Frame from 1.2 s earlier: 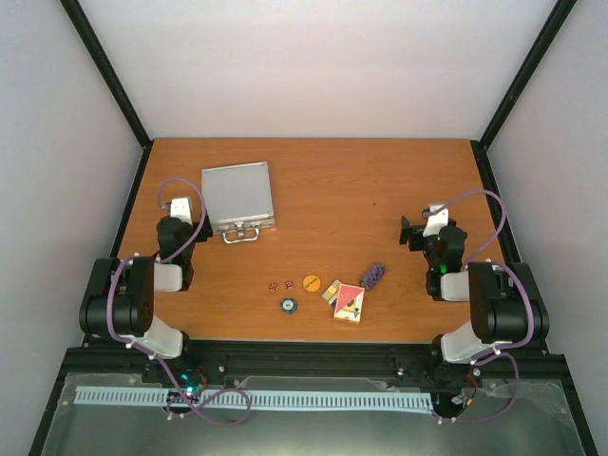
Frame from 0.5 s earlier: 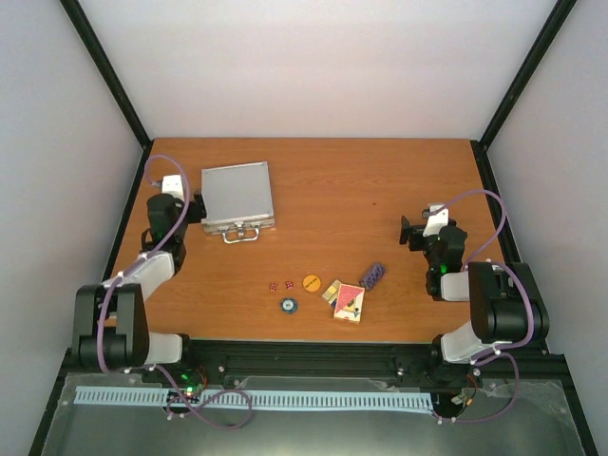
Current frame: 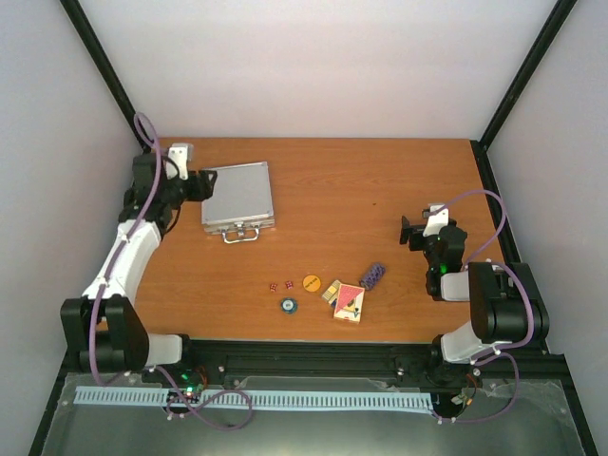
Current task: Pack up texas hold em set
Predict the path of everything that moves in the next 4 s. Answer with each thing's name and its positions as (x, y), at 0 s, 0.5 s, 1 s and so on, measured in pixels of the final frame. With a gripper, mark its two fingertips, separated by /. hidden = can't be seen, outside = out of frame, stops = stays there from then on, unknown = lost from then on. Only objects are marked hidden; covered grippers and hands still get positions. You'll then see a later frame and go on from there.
robot's left gripper: (198, 174)/(219, 174) (233, 174)/(238, 170) (239, 172)/(239, 172) (237, 159)/(237, 159) (230, 160)/(231, 125) (227, 141)/(227, 141) (210, 161)/(228, 139) (195, 212)/(226, 213) (193, 210)/(225, 214)

